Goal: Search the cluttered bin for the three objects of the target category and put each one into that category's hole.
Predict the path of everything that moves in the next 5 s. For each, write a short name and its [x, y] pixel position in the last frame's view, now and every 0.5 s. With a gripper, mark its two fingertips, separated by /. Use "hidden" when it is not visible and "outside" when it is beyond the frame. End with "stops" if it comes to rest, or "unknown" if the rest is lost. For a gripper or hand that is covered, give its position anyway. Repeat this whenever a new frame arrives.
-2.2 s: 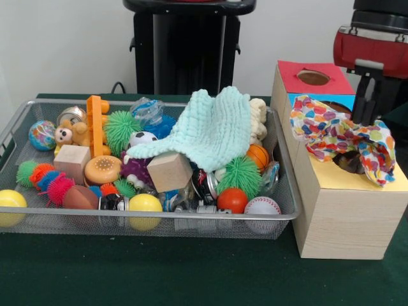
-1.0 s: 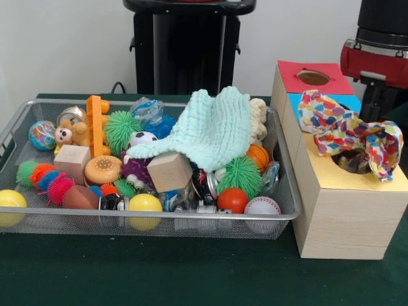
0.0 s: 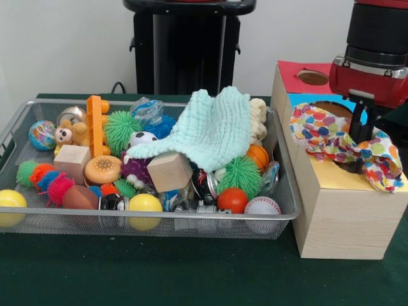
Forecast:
crumpled polka-dot tissue paper: [347, 143] [344, 147] [342, 151] [341, 154] [342, 158] [342, 151] [343, 131] [347, 125] [347, 135] [346, 149] [343, 148]
gripper: [352, 145]/[352, 145] [350, 151]/[350, 151] [345, 155]/[345, 155] [339, 170]/[339, 170] [341, 170]/[341, 170] [340, 164]/[340, 164] [344, 133]/[344, 133] [341, 135]/[341, 135] [349, 158]/[349, 158] [346, 170]/[346, 170] [335, 157]/[335, 157]

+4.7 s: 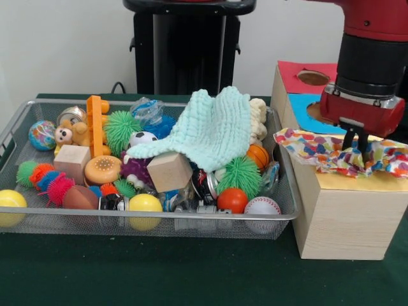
crumpled polka-dot tissue paper: [346, 154] [341, 143] [339, 148] [348, 157] [353, 155] [351, 153] [346, 153] [342, 154] stops
gripper: [342, 170]/[342, 170] [334, 149]/[334, 149] [330, 157]/[330, 157] [346, 181]/[346, 181] [343, 178]/[343, 178] [335, 175]/[335, 175] [337, 151]/[337, 151] [332, 121]/[332, 121] [346, 120]/[346, 120] [368, 141]/[368, 141] [381, 140]/[381, 140]

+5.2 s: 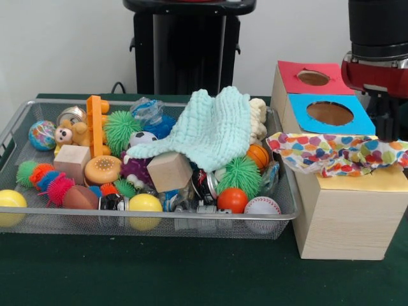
crumpled polka-dot tissue paper: [342, 154] [342, 154] [342, 154] [342, 154] [340, 154] [338, 155] [336, 155] [330, 157] [323, 161] [324, 160] [328, 158]
gripper: [381, 138]/[381, 138] [398, 132]/[398, 132] outside outside [388, 138]/[388, 138] [377, 151]/[377, 151] [375, 152]/[375, 152] [355, 152]/[355, 152] [338, 152]/[338, 152] [338, 154]/[338, 154] [353, 170]/[353, 170]

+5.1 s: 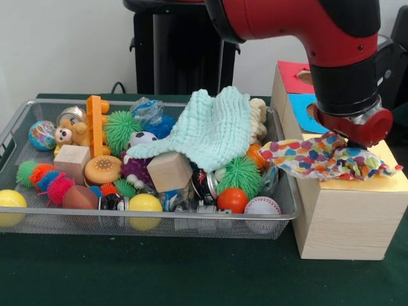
gripper: [355, 171]/[355, 171] [359, 169]/[359, 169] [359, 168]/[359, 168] [360, 158]/[360, 158] [371, 135]/[371, 135] [365, 125]/[365, 125] [326, 123]/[326, 123] [312, 121]/[312, 121] [295, 152]/[295, 152] [275, 167]/[275, 167] [268, 172]/[268, 172]

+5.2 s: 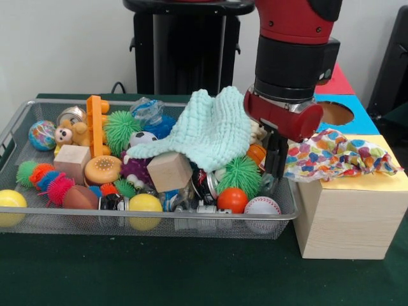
crumpled polka-dot tissue paper: [330, 158] [330, 158] [330, 158] [330, 158] [333, 158] [340, 155] [349, 154] [357, 157] [358, 158] [357, 157] [355, 155]
gripper: [268, 172]/[268, 172] [289, 170]/[289, 170] [294, 168]/[294, 168] [311, 165]/[311, 165] [323, 163]/[323, 163] [338, 160]/[338, 160] [345, 160]/[345, 160] [353, 167]/[353, 167] [351, 170]/[351, 170] [351, 171]/[351, 171] [334, 165]/[334, 165]

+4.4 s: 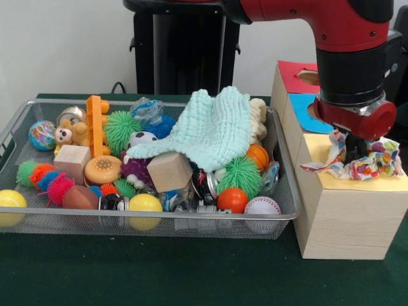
crumpled polka-dot tissue paper: [358, 158] [355, 154] [356, 156] [356, 158] [357, 160] [358, 158] [363, 151] [367, 146] [367, 146] [367, 156] [367, 158]
gripper: [351, 171]/[351, 171] [335, 165]/[335, 165] [333, 169]/[333, 169] [332, 179]/[332, 179] [332, 184]/[332, 184] [334, 178]/[334, 178] [341, 161]/[341, 161] [343, 156]/[343, 156] [342, 157]/[342, 157] [332, 183]/[332, 183] [333, 195]/[333, 195]

